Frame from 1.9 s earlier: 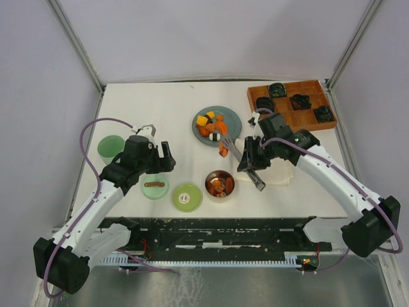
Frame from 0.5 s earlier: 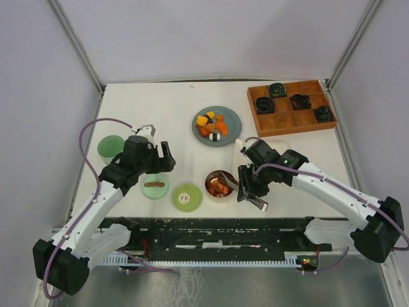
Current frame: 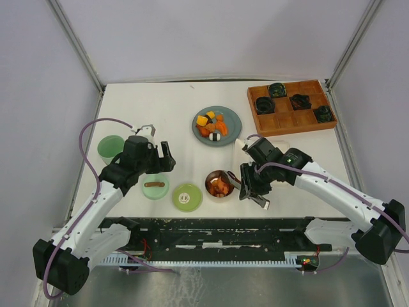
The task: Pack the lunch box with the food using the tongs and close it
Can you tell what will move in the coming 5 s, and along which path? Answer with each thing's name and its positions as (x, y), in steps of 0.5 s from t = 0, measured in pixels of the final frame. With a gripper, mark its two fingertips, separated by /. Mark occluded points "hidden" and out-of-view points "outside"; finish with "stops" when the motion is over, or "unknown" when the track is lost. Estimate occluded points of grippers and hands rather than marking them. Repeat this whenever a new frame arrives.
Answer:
metal tongs: (248, 189) (250, 191) (247, 167) (248, 143) (241, 133) (232, 126) (230, 126) (228, 126) (229, 127) (234, 126) (239, 127)
small orange food piece: (219, 118) (219, 118) (219, 118) (219, 118) (219, 118) (219, 118) hidden hidden hidden hidden (229, 116)
robot's right gripper: (240, 198)/(247, 197) (243, 199)/(250, 199) (243, 176)/(250, 175) (246, 148)/(255, 147) (235, 137)/(243, 135) (229, 134)/(237, 132) (227, 133)/(235, 131) (226, 132)/(233, 130) (228, 133)/(234, 131) (232, 134)/(237, 133) (237, 132)/(242, 131)

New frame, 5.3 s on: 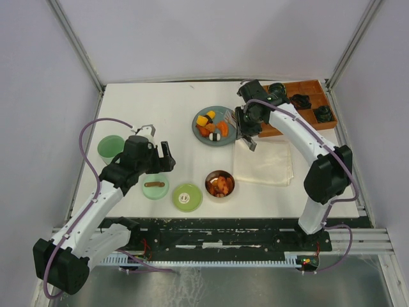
metal tongs: (240, 130) (240, 157) (239, 175) (237, 185) (234, 185) (234, 186) (239, 188) (242, 177) (246, 165) (248, 160) (247, 158)
small orange food piece: (228, 118) (222, 146) (218, 164) (214, 175) (213, 179) stops
robot's left gripper: (155, 163)/(174, 161) (155, 163)/(174, 161) (155, 163)/(174, 161) (155, 163)/(174, 161) (155, 163)/(174, 161) (155, 163)/(174, 161) (155, 163)/(174, 161) (155, 163)/(174, 161) (148, 150)/(170, 147) (106, 138)/(127, 126) (85, 150)/(101, 132)
robot's right gripper: (238, 137)/(243, 137) (238, 163)/(243, 162) (242, 192)/(247, 190) (234, 194)/(240, 192) (231, 196)/(238, 193) (231, 194)/(238, 191) (235, 198)/(242, 196) (237, 187)/(244, 184) (243, 170)/(251, 168) (244, 168)/(253, 166) (242, 166)/(250, 165)

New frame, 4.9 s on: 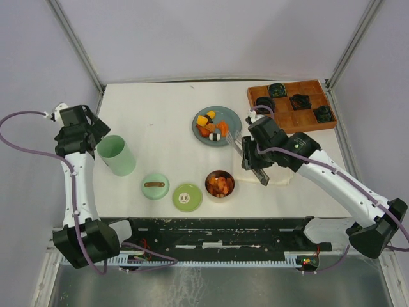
metal tongs: (248, 158) (245, 159) (245, 154) (237, 144) (223, 136) (218, 135) stops
tall green lunch box container: (116, 155) (116, 155) (123, 155) (129, 156) (130, 157) (137, 155) (142, 154) stops
robot's left gripper: (85, 147)/(102, 130) (91, 156)/(105, 138) (102, 150)/(115, 133) (116, 151)/(127, 134) (109, 151)/(122, 135) (122, 154)/(133, 139) (113, 155)/(127, 139) (98, 167)/(113, 149) (100, 172)/(115, 154) stops
robot's right gripper: (243, 165)/(251, 163) (240, 167)/(248, 165) (239, 161)/(247, 160) (234, 155)/(242, 154) (220, 141)/(228, 139) (218, 141)/(225, 137) (215, 144)/(222, 139) (215, 141)/(221, 138) (217, 146)/(223, 142) stops

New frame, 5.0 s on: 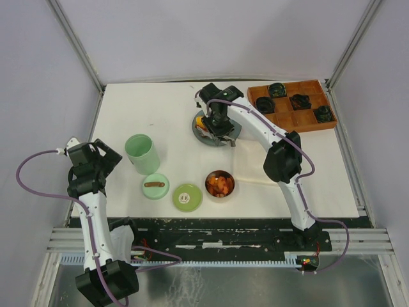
metal tongs: (215, 135) (215, 132) (210, 126) (196, 126) (176, 134) (167, 143) (160, 151) (160, 151) (162, 151) (167, 139) (207, 126)
red-brown drumstick piece: (202, 131) (201, 127) (196, 119) (178, 116) (152, 123) (142, 133) (134, 142) (134, 143) hidden hidden hidden
robot's left gripper: (101, 172)/(116, 155) (101, 172)/(116, 155) (101, 172)/(116, 155) (101, 172)/(116, 155) (101, 172)/(116, 155) (101, 172)/(116, 155) (101, 172)/(116, 155) (101, 172)/(116, 155) (101, 172)/(116, 155) (101, 172)/(116, 155) (113, 158)/(126, 142)
robot's right gripper: (217, 144)/(223, 140) (217, 143)/(222, 140) (214, 134)/(220, 132) (197, 133)/(202, 131) (175, 144)/(180, 142) (161, 153)/(166, 150) (162, 160)/(166, 157) (161, 161)/(166, 156) (160, 161)/(166, 156) (166, 148)/(173, 143) (209, 134)/(217, 131)

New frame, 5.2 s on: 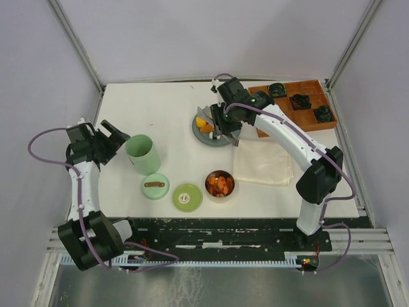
metal tongs: (218, 126) (223, 133) (226, 138) stops
robot's left gripper: (116, 152)/(128, 137) (119, 156)/(132, 141) (109, 155)/(124, 140) (105, 157)/(120, 142) stops
robot's right gripper: (215, 134)/(222, 132) (222, 142)/(230, 140) (225, 147)/(234, 144) (226, 149)/(234, 146) (224, 150)/(233, 147) stops

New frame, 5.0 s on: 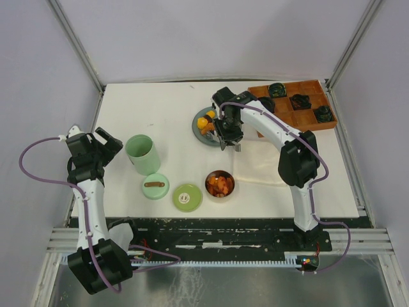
metal tongs: (224, 140) (225, 138) (225, 135) (216, 132) (187, 139) (164, 147) (164, 151) (163, 149) (163, 149) (166, 147) (219, 122)
black and white sushi roll: (213, 134) (214, 133) (212, 128) (200, 123) (164, 128) (138, 137) (139, 141) (138, 140) (137, 139) hidden hidden
robot's right gripper: (223, 148)/(231, 146) (224, 146)/(231, 144) (225, 143)/(232, 142) (217, 138)/(224, 137) (179, 142)/(186, 139) (164, 161)/(170, 156) (165, 161)/(171, 156) (163, 160)/(170, 154) (162, 159)/(170, 153) (165, 157)/(173, 151) (219, 126)/(229, 123)

